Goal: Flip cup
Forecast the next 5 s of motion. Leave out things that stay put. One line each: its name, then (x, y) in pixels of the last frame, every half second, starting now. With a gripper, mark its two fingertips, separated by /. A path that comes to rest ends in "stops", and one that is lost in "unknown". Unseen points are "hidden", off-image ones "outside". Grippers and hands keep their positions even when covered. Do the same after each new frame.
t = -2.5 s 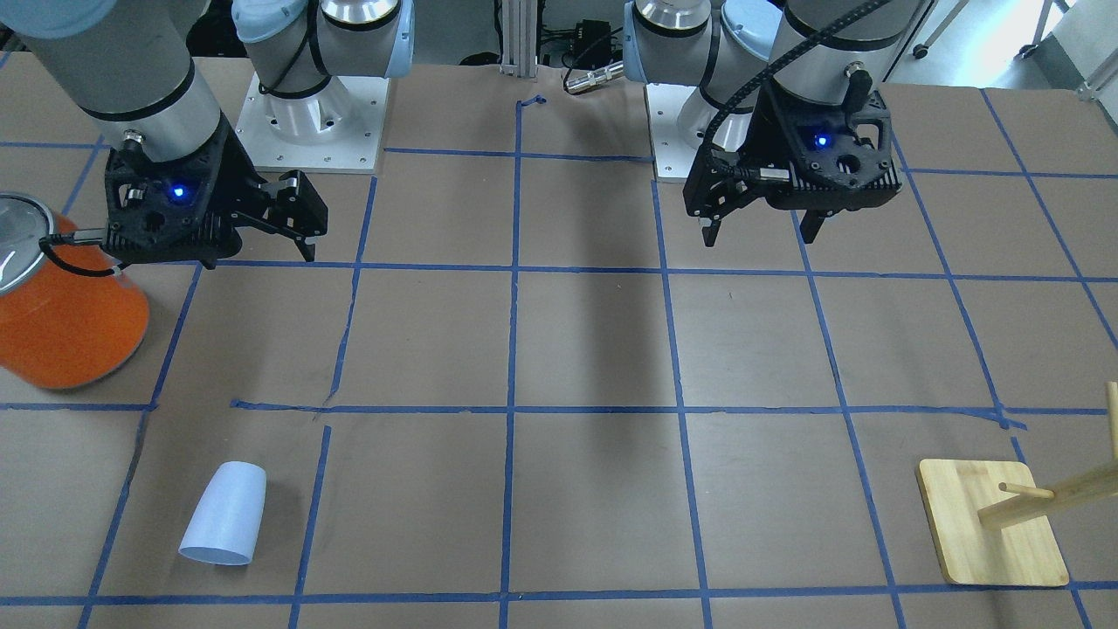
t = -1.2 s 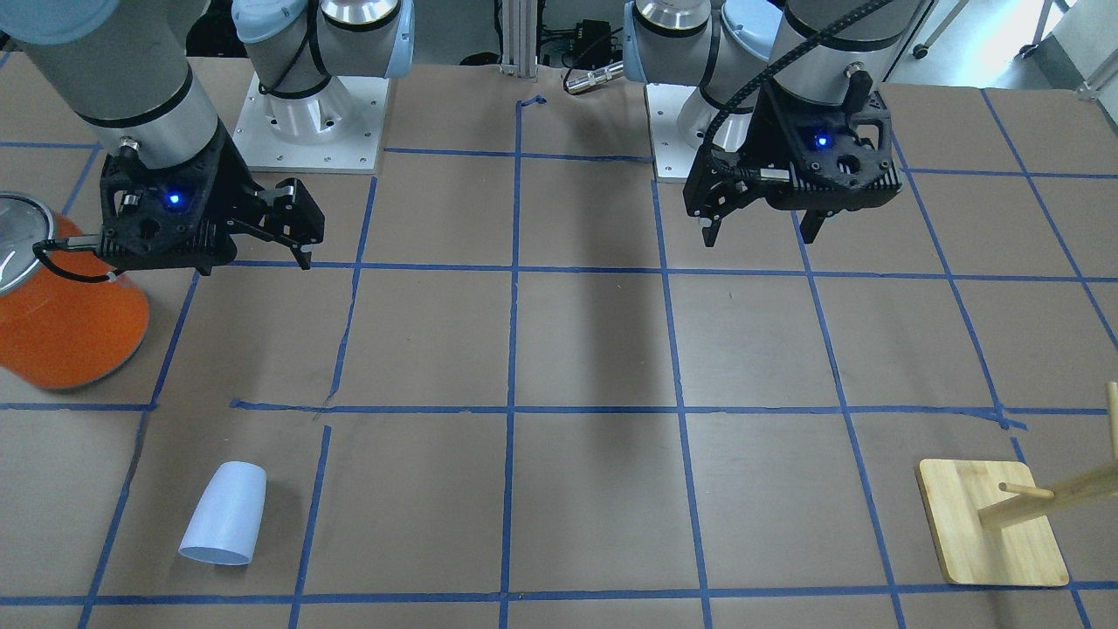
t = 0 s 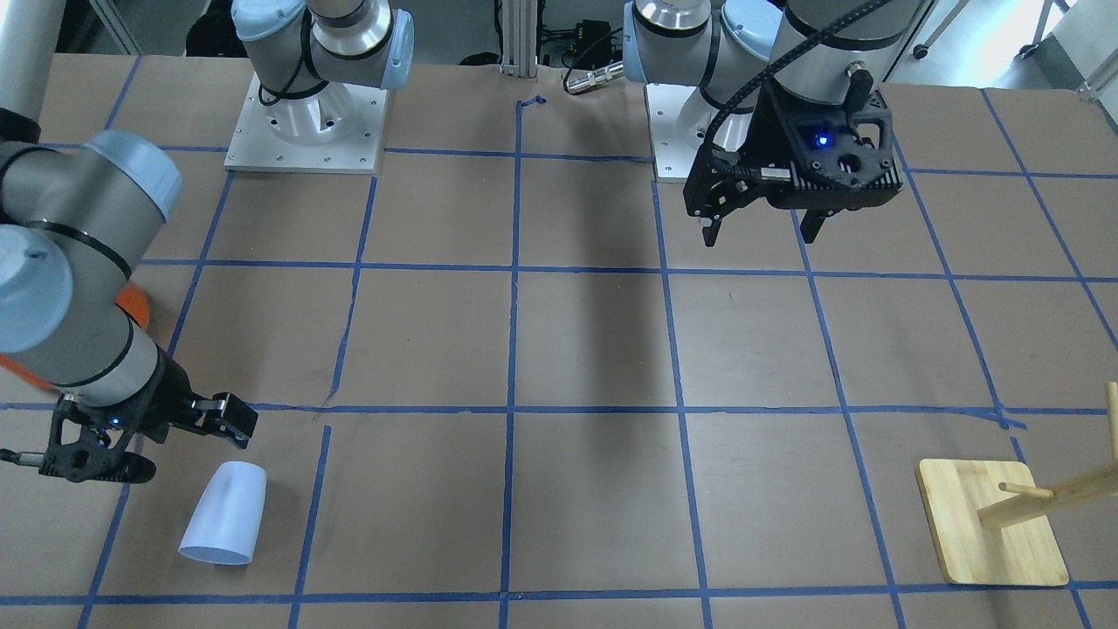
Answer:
light blue cup: (225, 515) (220, 515) (215, 515) (250, 516) (320, 518) (429, 495) (517, 468) (559, 455) (582, 446) (591, 442) (591, 440)
robot's left gripper: (800, 239)/(711, 243) (800, 239)/(711, 244) (800, 240)/(711, 244) (800, 240)/(711, 244) (800, 240)/(711, 244) (801, 240)/(711, 244) (805, 239)/(715, 242) (827, 236)/(736, 239) stops
robot's right gripper: (241, 441)/(166, 435) (252, 496)/(181, 490) (251, 522)/(181, 517) (240, 538)/(180, 534) (301, 527)/(234, 536) (468, 486)/(418, 529) (566, 441)/(552, 492) (588, 426)/(591, 476) (594, 419)/(598, 469) (596, 409)/(598, 469) (576, 393)/(553, 452)

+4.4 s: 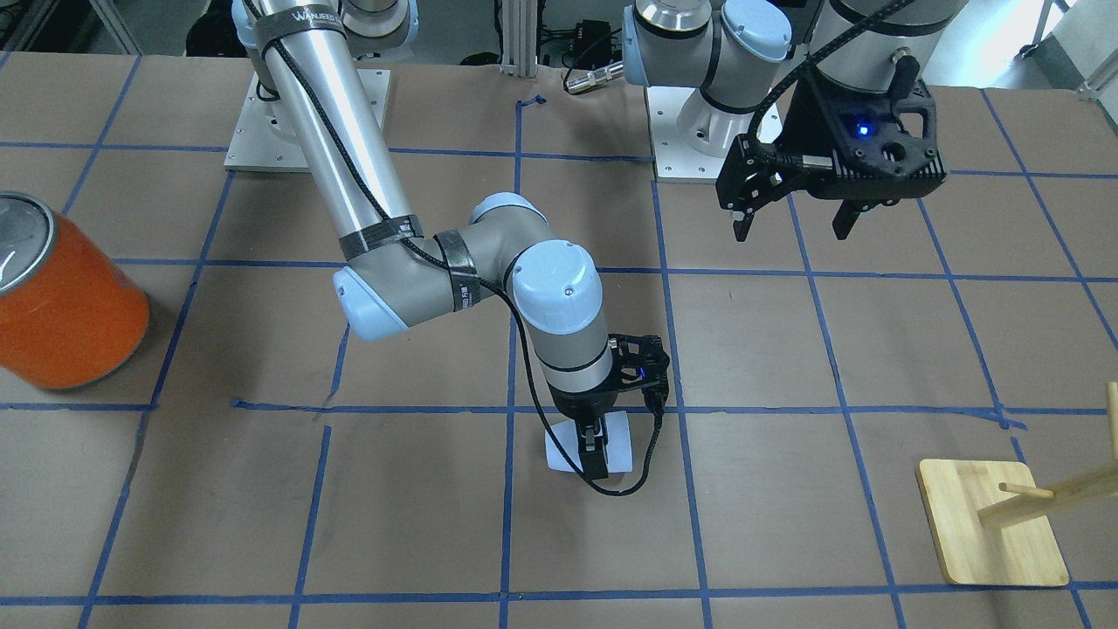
robot's left gripper: (832, 235)/(741, 238) (832, 235)/(742, 238) (827, 240)/(738, 243) (783, 302)/(708, 295) (728, 362)/(668, 349) (686, 390)/(635, 377) (665, 414)/(618, 402) (656, 421)/(611, 409) (650, 428)/(606, 417) (645, 430)/(602, 420) (635, 437)/(594, 426)
robot's right gripper: (596, 411)/(599, 469) (589, 396)/(578, 456) (461, 372)/(394, 415) (336, 318)/(248, 332) (297, 289)/(206, 293) (274, 305)/(179, 307) (264, 307)/(168, 307) (260, 288)/(163, 285) (286, 273)/(194, 270) stops

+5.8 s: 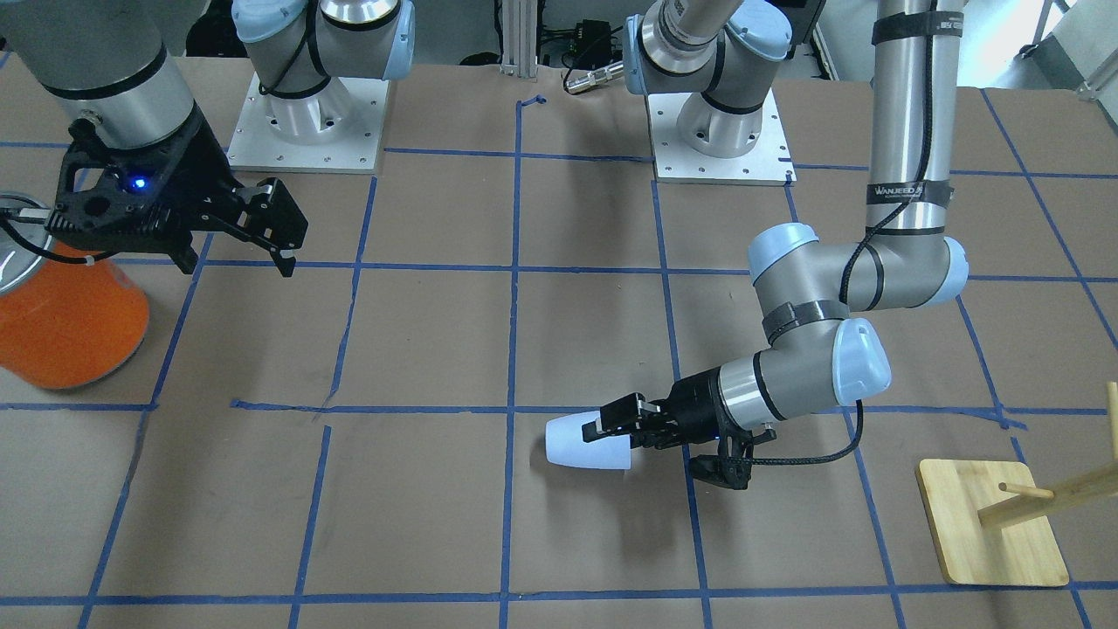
light blue cup: (590, 440) (591, 441) (592, 442) (651, 457) (725, 476) (752, 479) (773, 480) (794, 480) stops
robot's left gripper: (618, 444)/(583, 434) (596, 442)/(587, 439) (590, 439)/(587, 438) (621, 449)/(618, 449) (704, 470)/(700, 470) (761, 483)/(757, 482) (772, 481)/(768, 480) (778, 481)/(773, 480) (797, 482)/(764, 477) (828, 453)/(751, 440) (819, 348)/(736, 342)

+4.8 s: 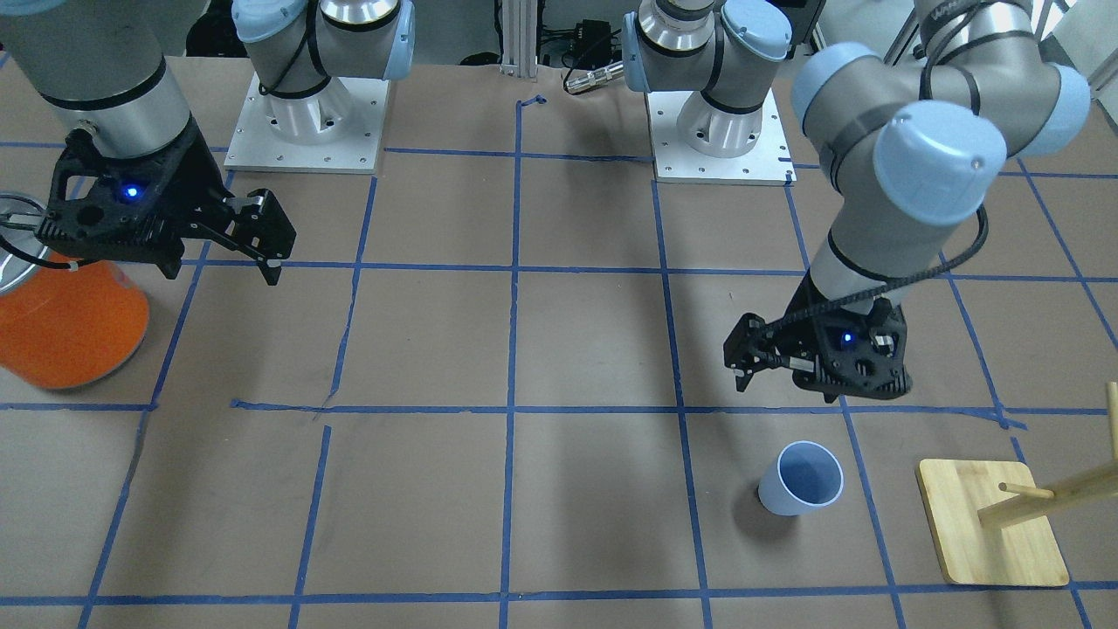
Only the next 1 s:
robot's left gripper: (822, 397)/(742, 388) (823, 274)/(737, 272) (830, 248)/(742, 247)

